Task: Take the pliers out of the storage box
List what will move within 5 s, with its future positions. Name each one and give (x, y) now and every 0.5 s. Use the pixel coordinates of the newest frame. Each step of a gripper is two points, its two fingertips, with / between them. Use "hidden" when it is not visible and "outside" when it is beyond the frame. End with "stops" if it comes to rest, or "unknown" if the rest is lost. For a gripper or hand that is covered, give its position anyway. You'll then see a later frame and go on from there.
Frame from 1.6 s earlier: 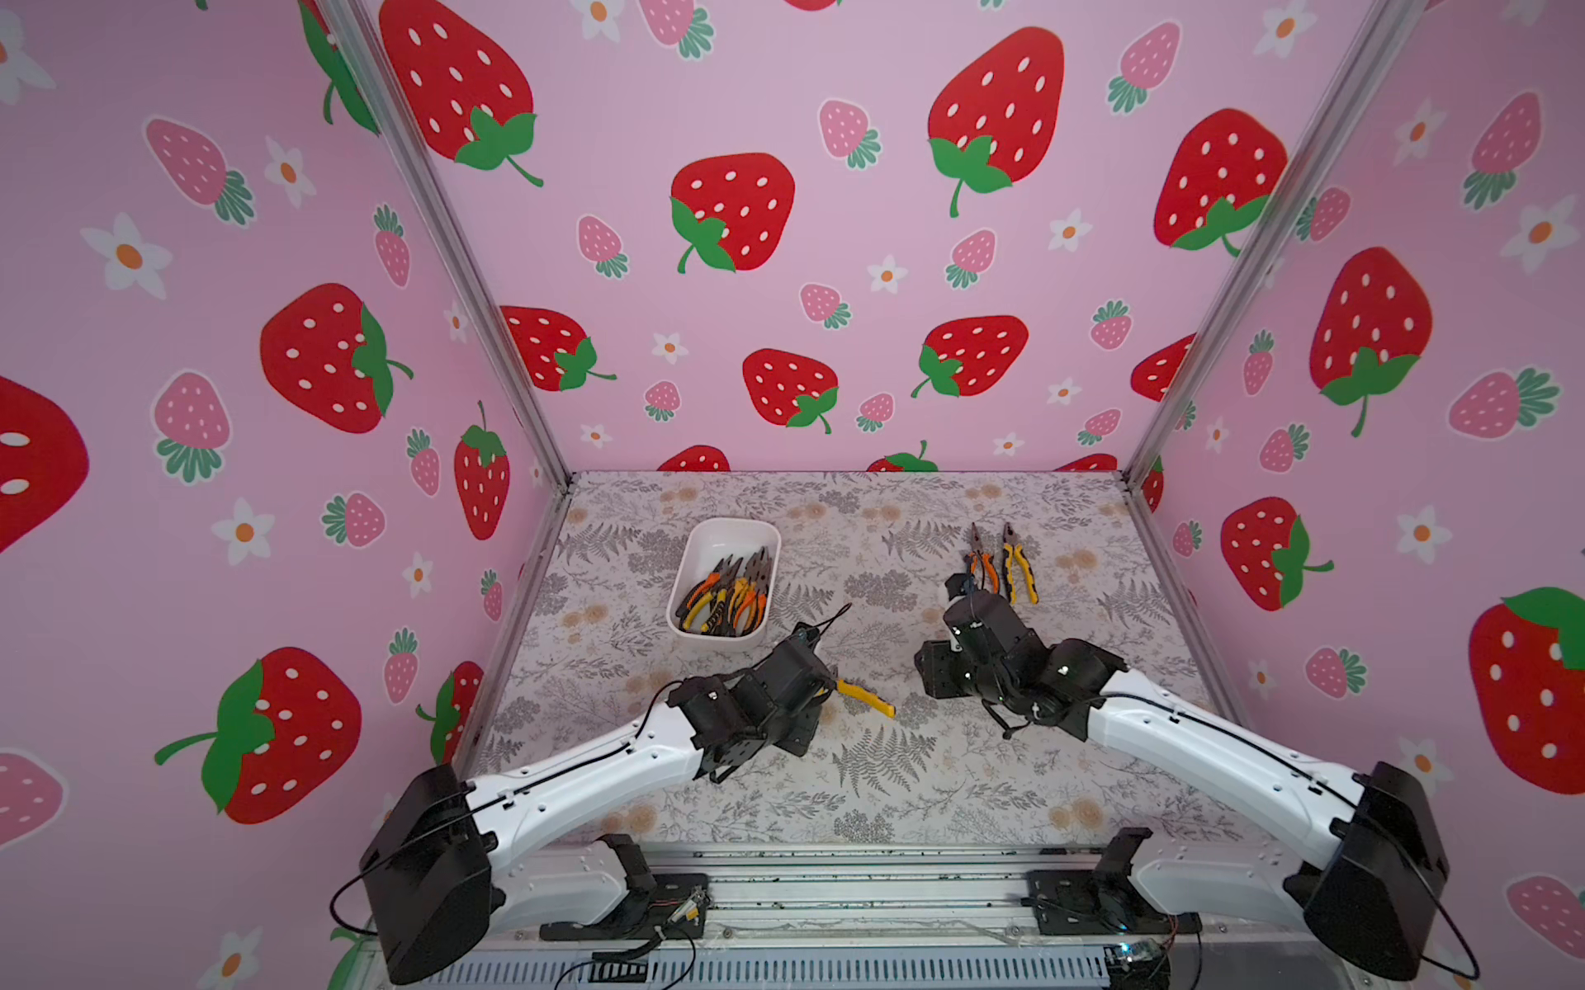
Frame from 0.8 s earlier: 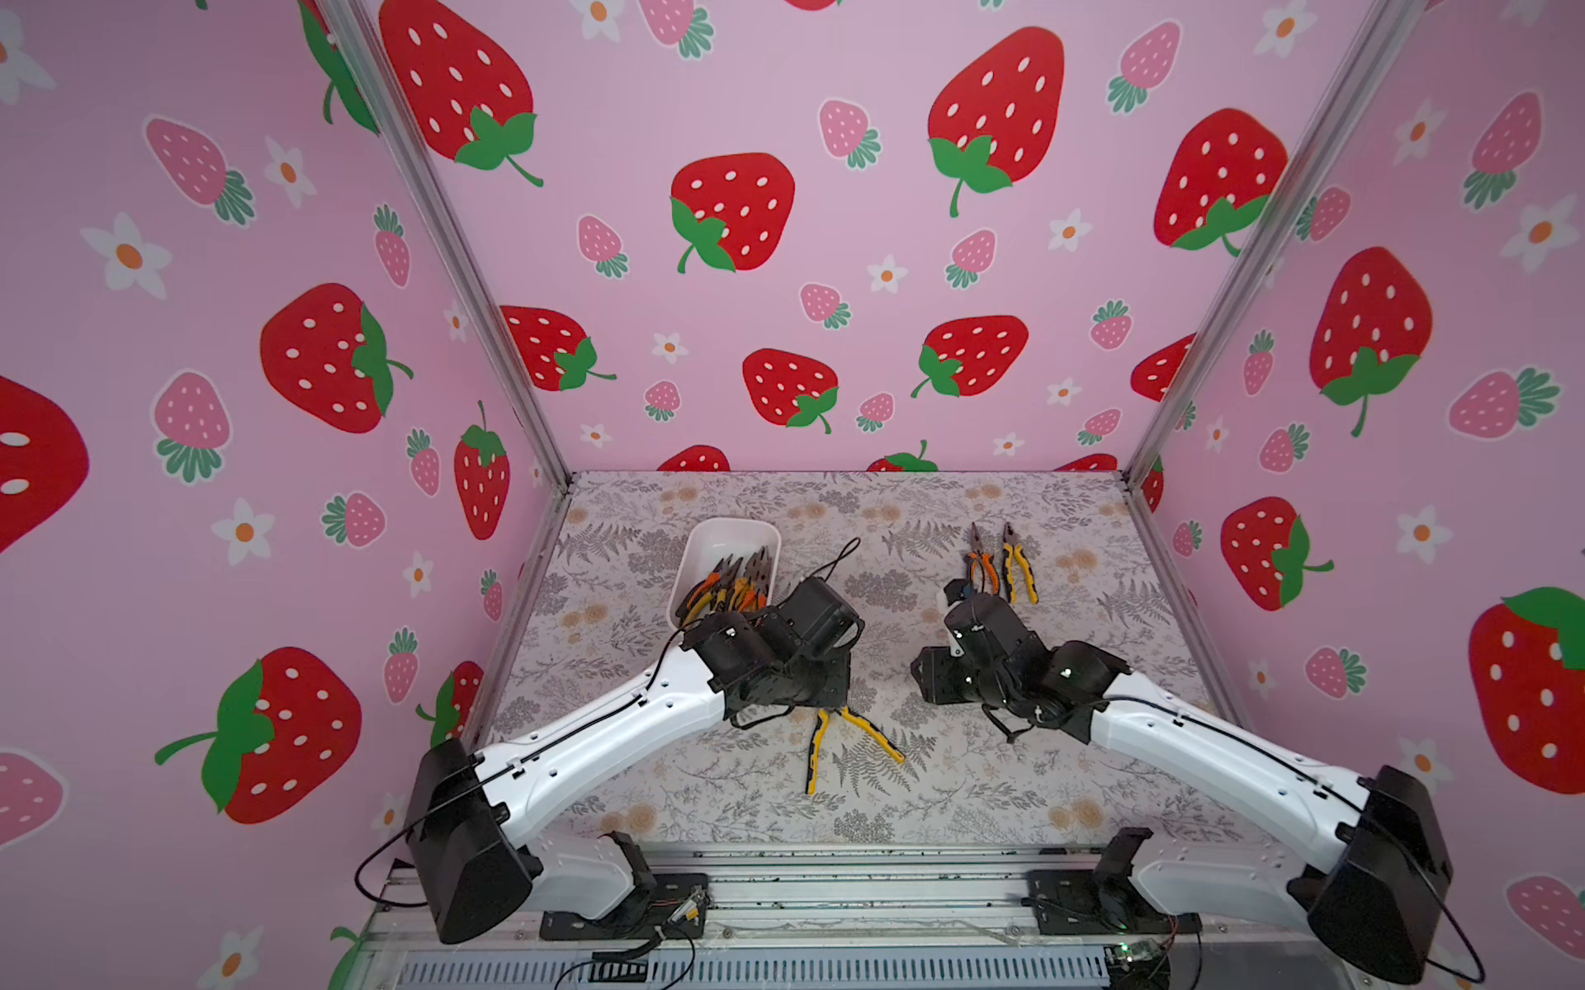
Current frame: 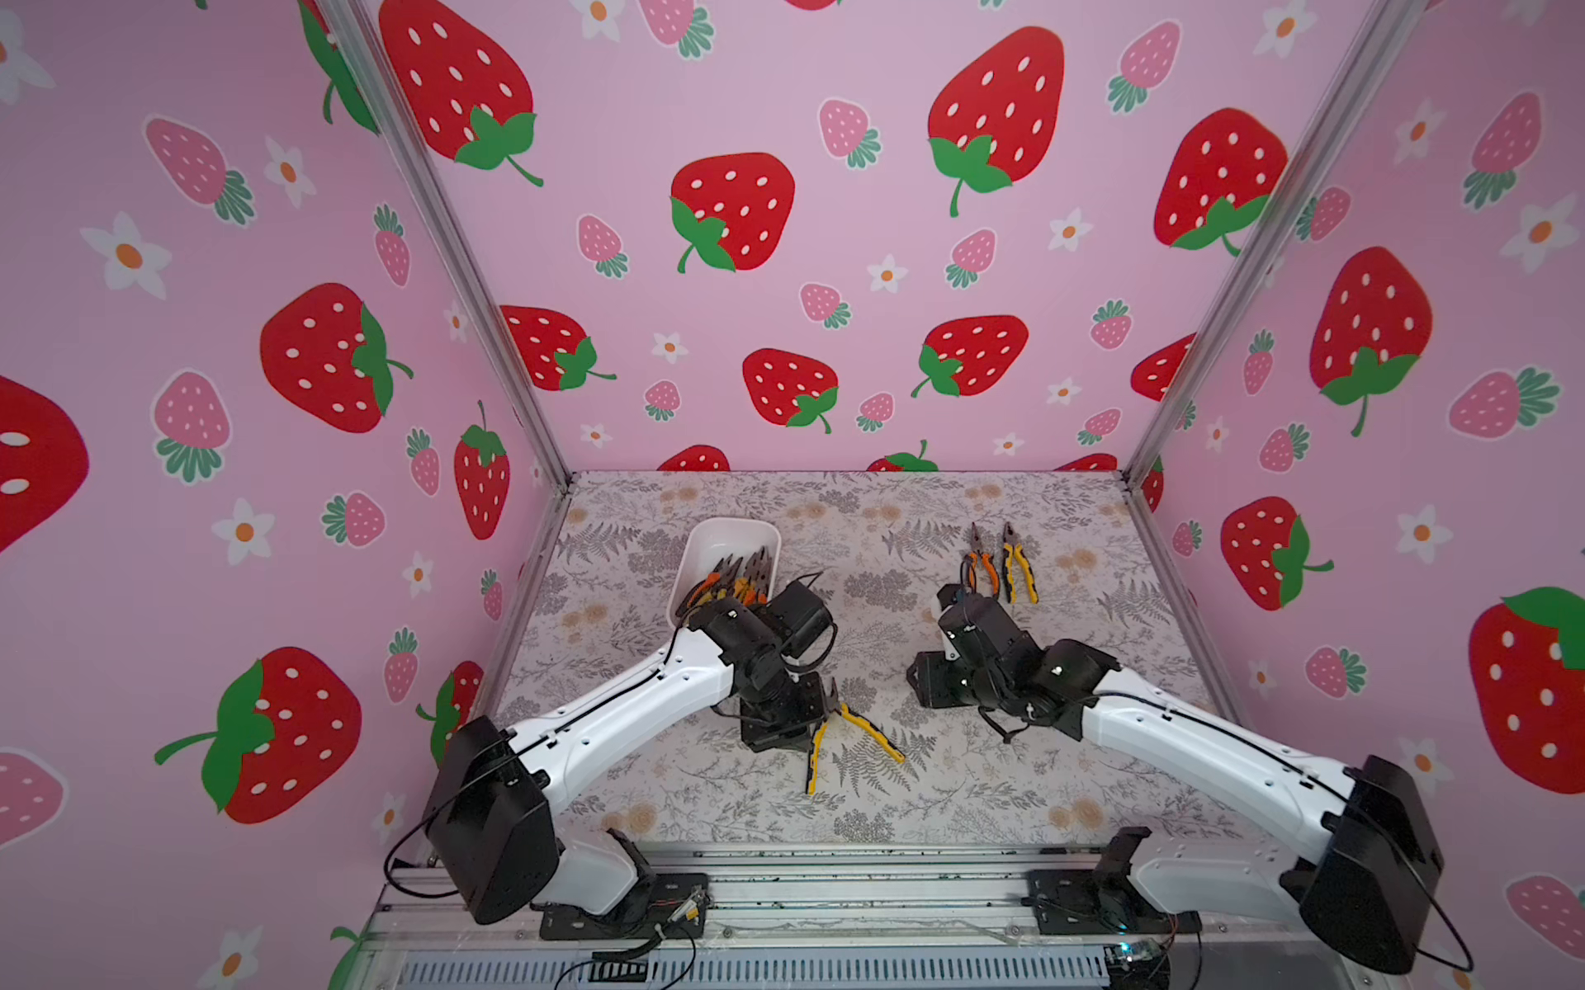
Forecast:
yellow-handled pliers: (844, 735) (844, 735) (844, 735) (844, 735) (848, 735) (851, 734) (845, 731) (838, 728) (837, 725) (835, 723) (862, 641)
robot's left gripper: (810, 749)/(811, 749) (770, 794)/(806, 794) (797, 788)/(829, 791) (805, 792)/(822, 793) (810, 796)/(815, 797) (803, 763)/(809, 765) (786, 753)/(792, 755) (785, 758)/(791, 760) (787, 755)/(792, 757) (786, 756)/(793, 758) (781, 754)/(826, 764)
robot's right gripper: (910, 680)/(936, 678) (898, 704)/(924, 700) (902, 708)/(927, 704) (909, 724)/(935, 719) (915, 725)/(941, 721) (914, 721)/(942, 716) (899, 706)/(926, 705) (869, 738)/(896, 738) (850, 729)/(873, 728) (851, 736)/(857, 735) (892, 679)/(899, 678)

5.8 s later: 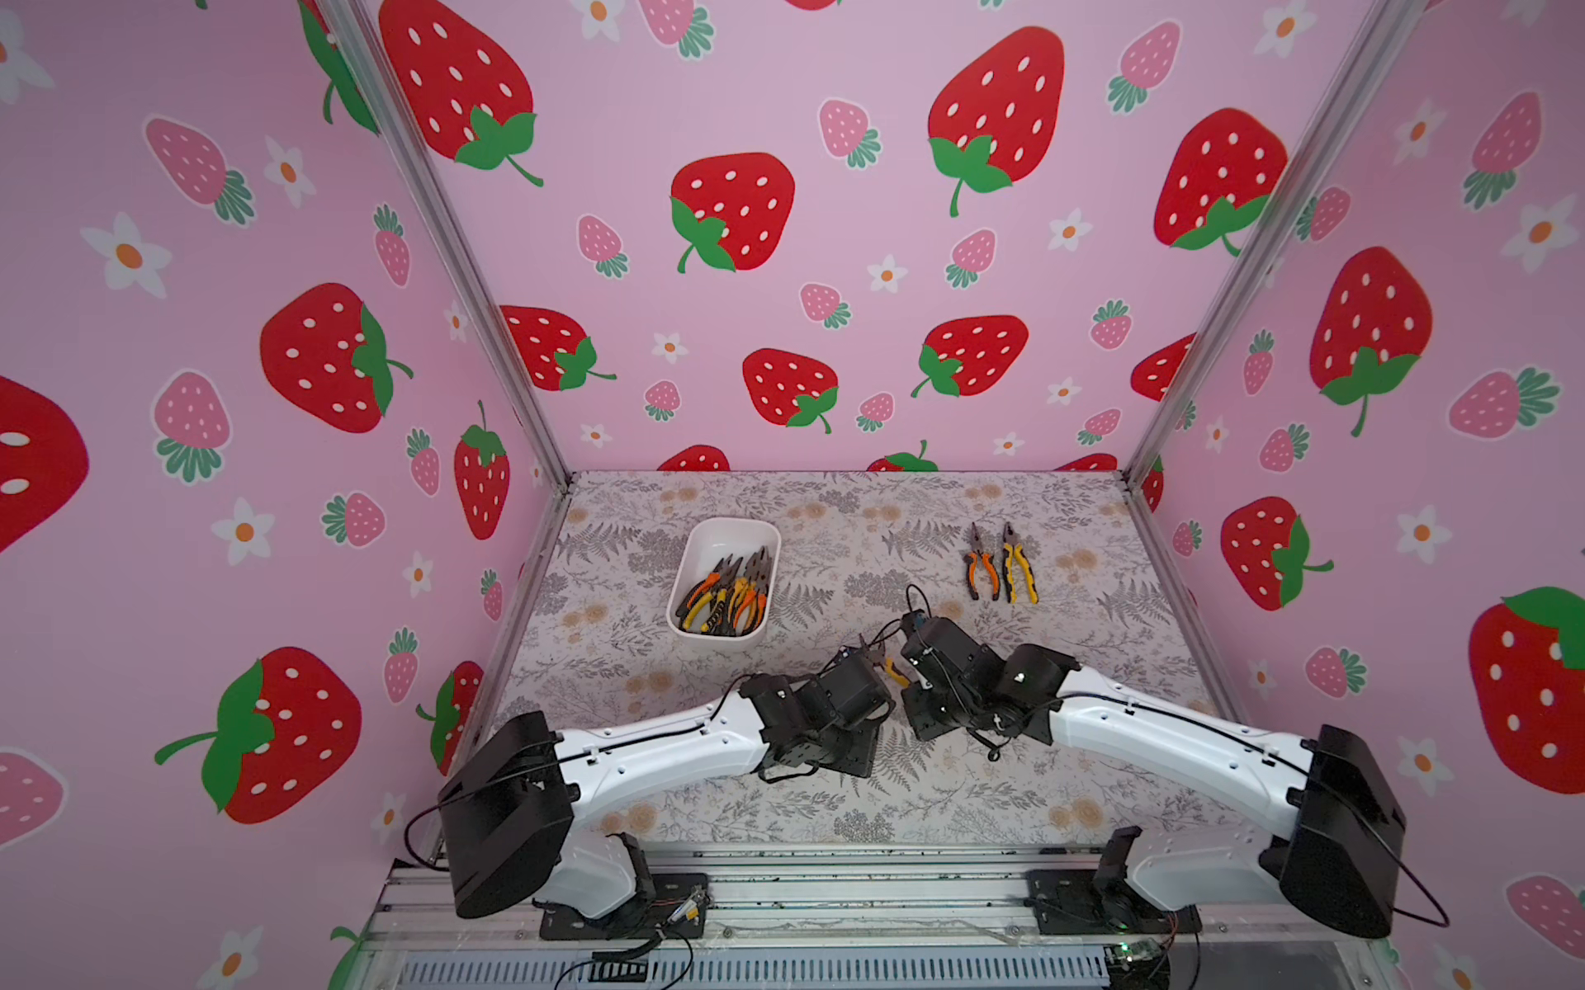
yellow-handled pliers: (872, 681) (875, 702) (877, 708) (893, 724) (902, 720) (905, 710) stops
robot's left gripper: (837, 744)/(873, 752) (848, 733)/(879, 741) (854, 731)/(863, 732) (858, 739)/(866, 742) (856, 728)/(864, 733) (863, 715)/(870, 720) (870, 710)/(877, 715) stops
robot's right gripper: (911, 707)/(917, 705) (908, 719)/(914, 717) (913, 729)/(920, 727) (905, 713)/(929, 707) (927, 655)/(969, 660) (940, 625)/(976, 647) (895, 635)/(933, 653) (909, 648)/(949, 663) (929, 655)/(970, 669) (924, 673)/(963, 686) (924, 671)/(943, 678)

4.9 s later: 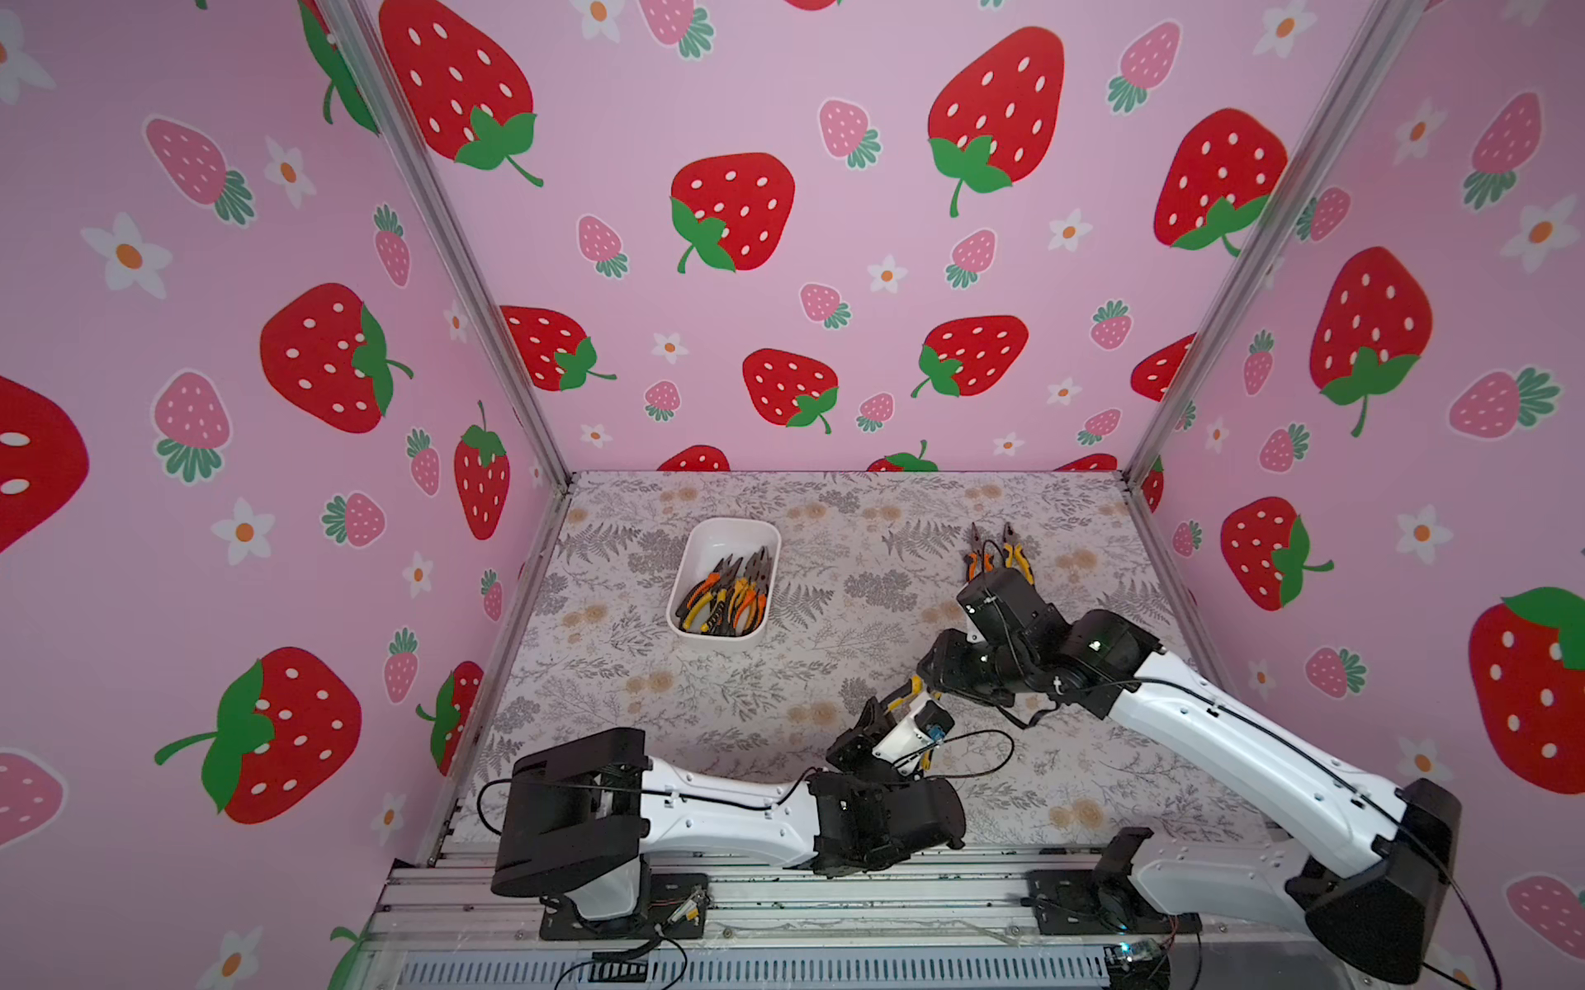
yellow-handled pliers: (914, 710) (912, 704) (916, 700) (918, 699) (927, 693) (949, 664) (950, 606) (942, 566) stops
robot's left gripper: (877, 703)/(884, 708) (876, 701)/(883, 706) (883, 705)/(890, 710) (884, 706)/(892, 711) (880, 690)/(918, 708) (826, 690)/(868, 703) (767, 689)/(809, 694) (763, 686)/(803, 690) (776, 686)/(814, 690) stops
robot's right gripper: (924, 672)/(945, 679) (926, 668)/(939, 674) (926, 664)/(940, 670) (930, 664)/(936, 666) (949, 646)/(959, 649) (973, 631)/(982, 633) (954, 559)/(963, 560) (934, 514)/(942, 514) (941, 529)/(949, 529) stops

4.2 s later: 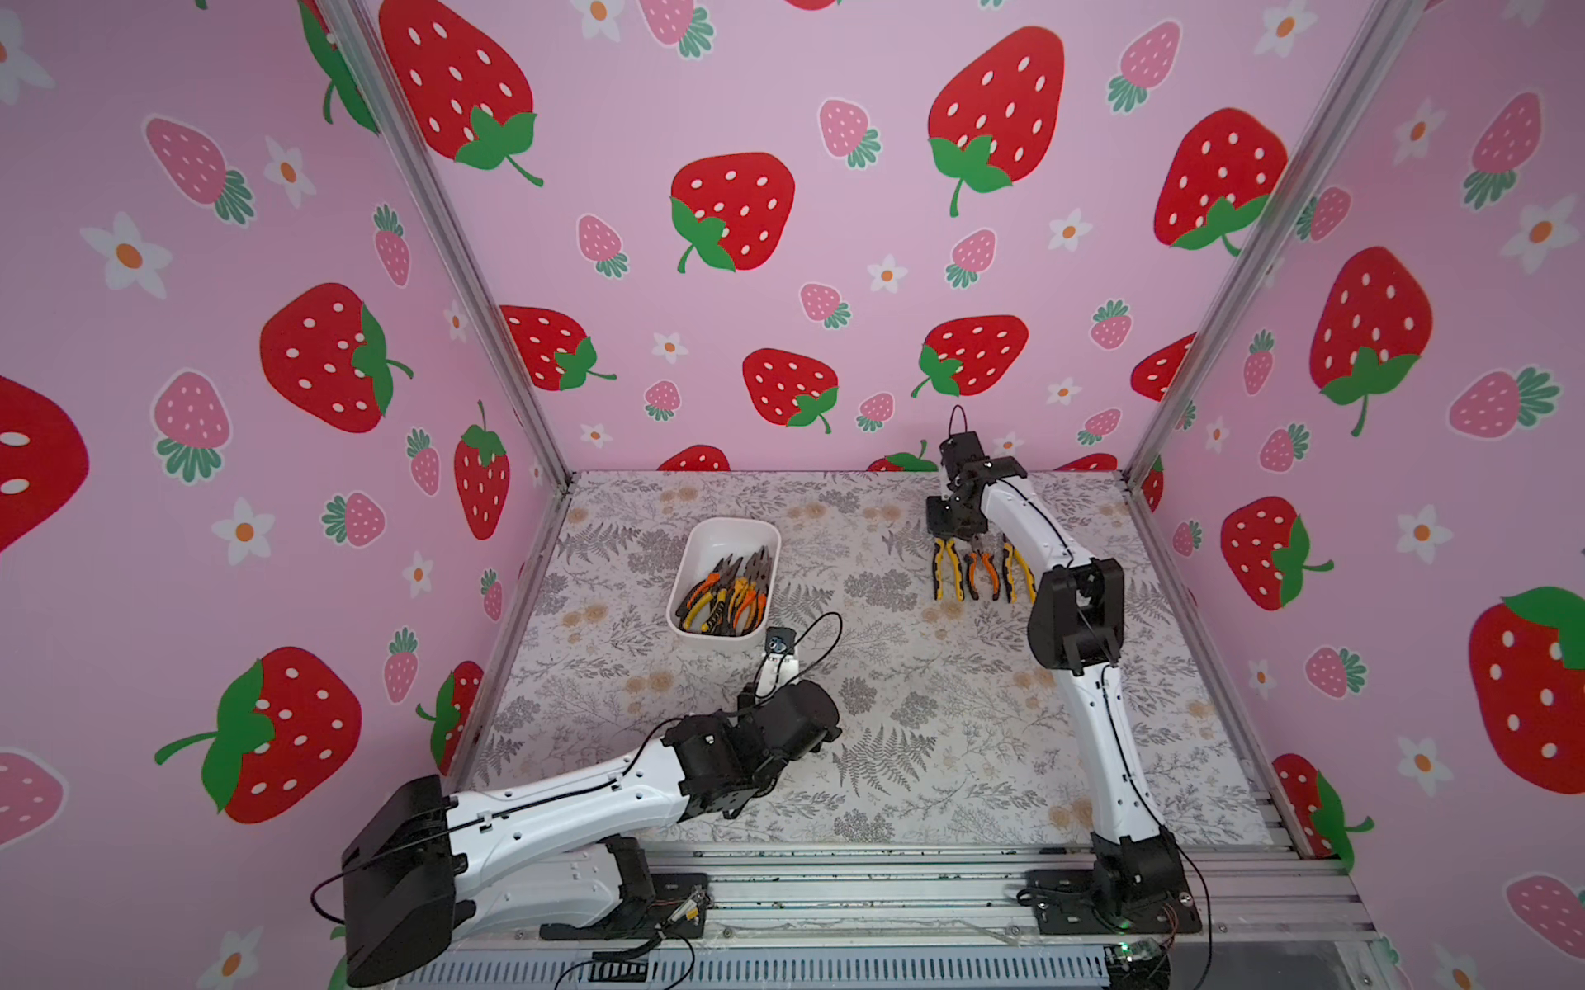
robot's left gripper: (780, 686)/(818, 691) (784, 687)/(821, 691) (784, 687)/(821, 691) (783, 685)/(819, 689) (756, 673)/(796, 674) (720, 600)/(755, 595) (691, 602)/(718, 600) (689, 574)/(713, 577) (690, 584)/(710, 590) (678, 598)/(694, 603) (676, 611)/(693, 616)
robot's right gripper: (942, 531)/(949, 531) (944, 540)/(951, 540) (941, 541)/(949, 541) (933, 541)/(955, 543) (938, 504)/(968, 504) (922, 629)/(953, 624) (931, 653)/(962, 649) (933, 662)/(965, 658) stops

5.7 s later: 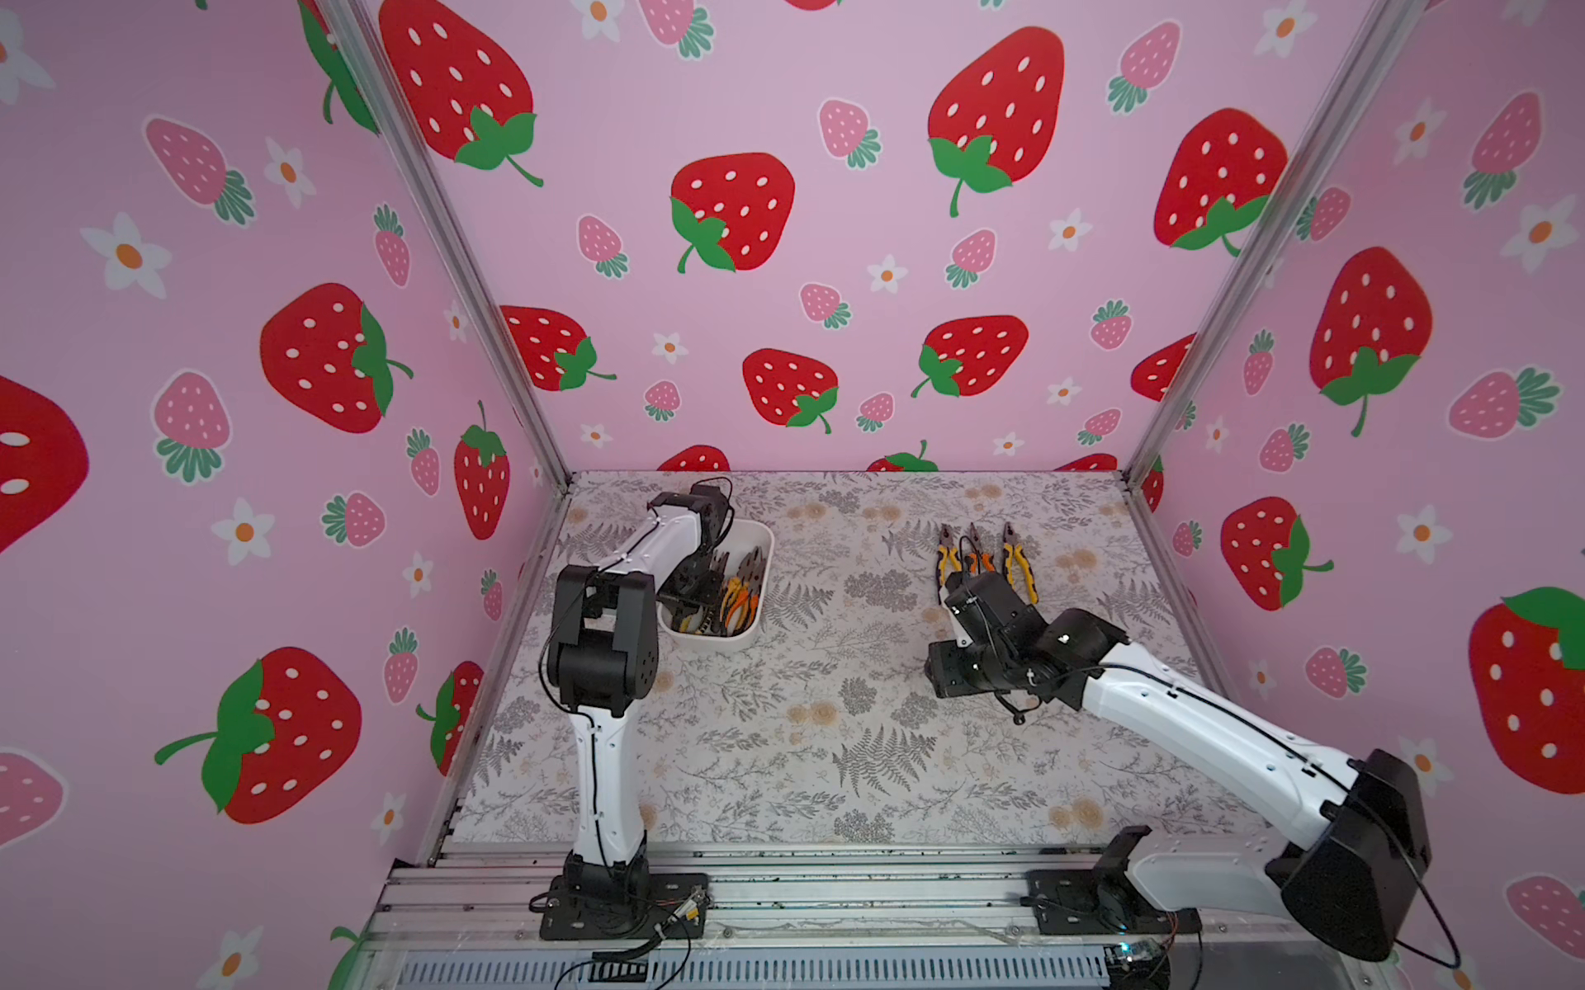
orange and grey pliers: (701, 589) (719, 557) (767, 565) (826, 594) (859, 611) (870, 613) (873, 605) (896, 598) (931, 592) (909, 584) (901, 574)
robot's left gripper: (682, 612)/(689, 614) (686, 564)/(694, 566) (709, 594)/(717, 596) (784, 625)/(793, 627) (829, 644)/(837, 648) (839, 631)/(848, 635) (843, 629)/(852, 633) (846, 628)/(865, 634) (833, 656)/(857, 662) (812, 676)/(833, 681) (812, 678)/(836, 686)
robot's right gripper: (931, 672)/(962, 669) (926, 677)/(957, 673) (918, 657)/(950, 654) (886, 603)/(916, 604) (884, 543)/(914, 547) (870, 562)/(899, 566) (872, 569)/(890, 574) (885, 564)/(897, 568) (931, 548)/(944, 551) (896, 561)/(907, 561) (890, 544)/(900, 544)

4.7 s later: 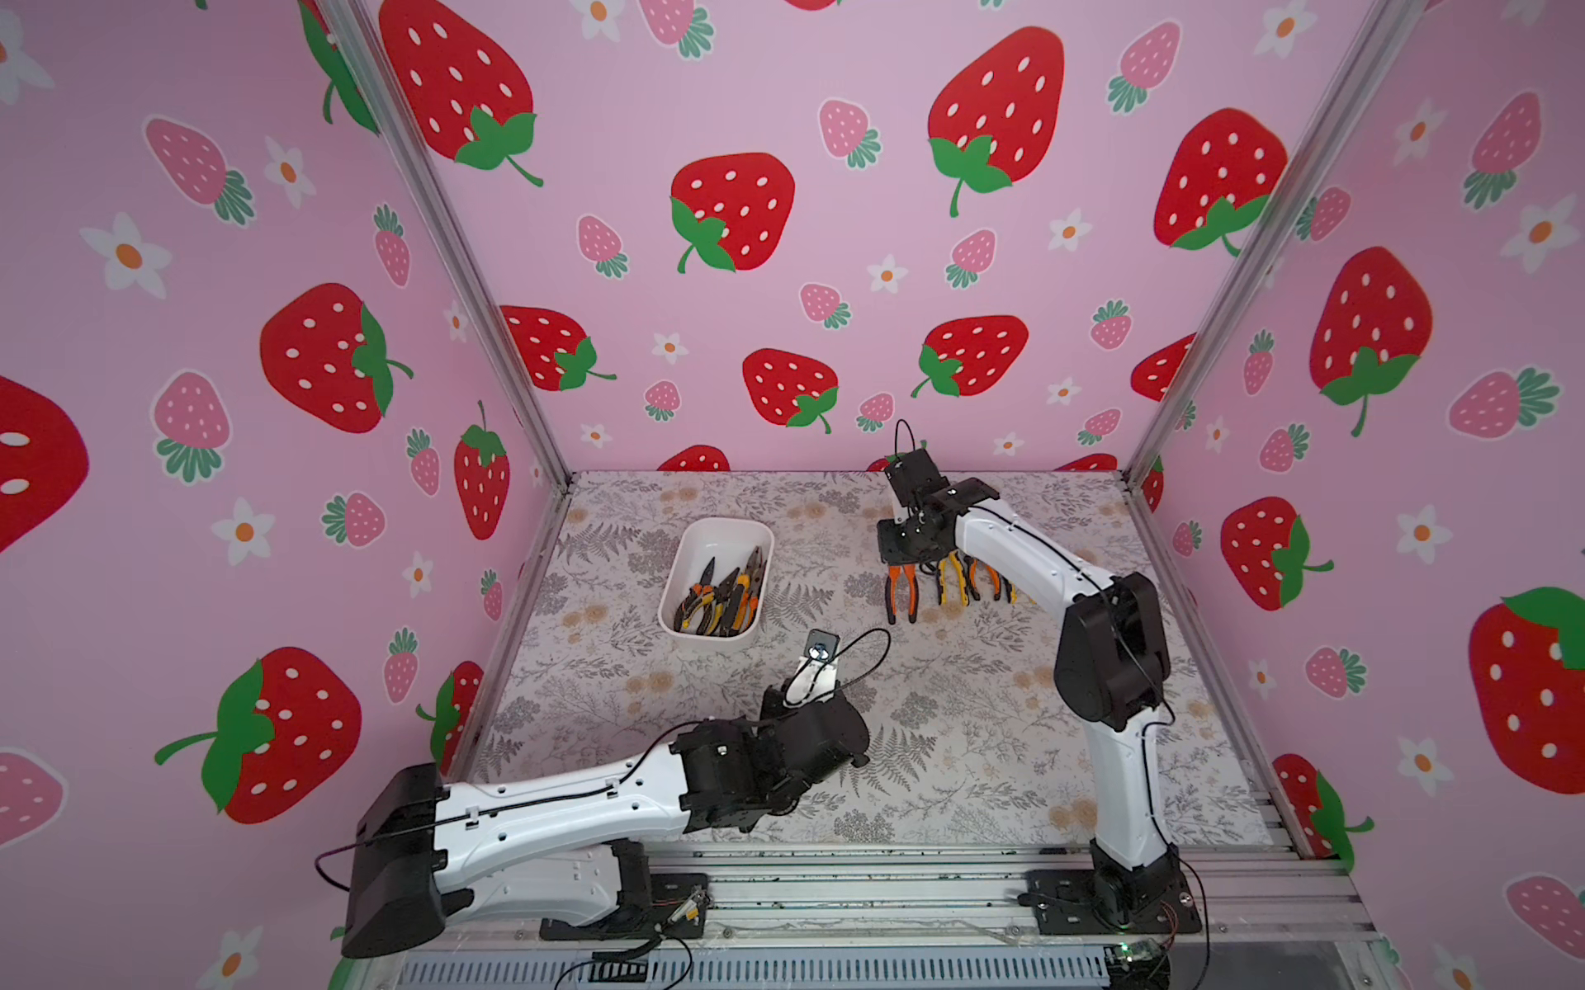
robot's left gripper: (817, 679)/(838, 686) (807, 671)/(830, 679) (807, 670)/(830, 678) (810, 674)/(832, 682) (809, 673)/(831, 681) (807, 672)/(830, 679) (807, 672)/(829, 679) (805, 671)/(827, 678) (804, 670)/(826, 677) (804, 671)/(826, 678) (785, 665)/(813, 672)
robot's right gripper: (889, 551)/(900, 551) (889, 537)/(899, 537) (895, 537)/(905, 537) (905, 549)/(916, 549) (908, 551)/(923, 551) (911, 551)/(922, 551) (913, 549)/(923, 549) (912, 545)/(923, 545) (911, 542)/(923, 543) (907, 541)/(920, 541) (905, 529)/(927, 531)

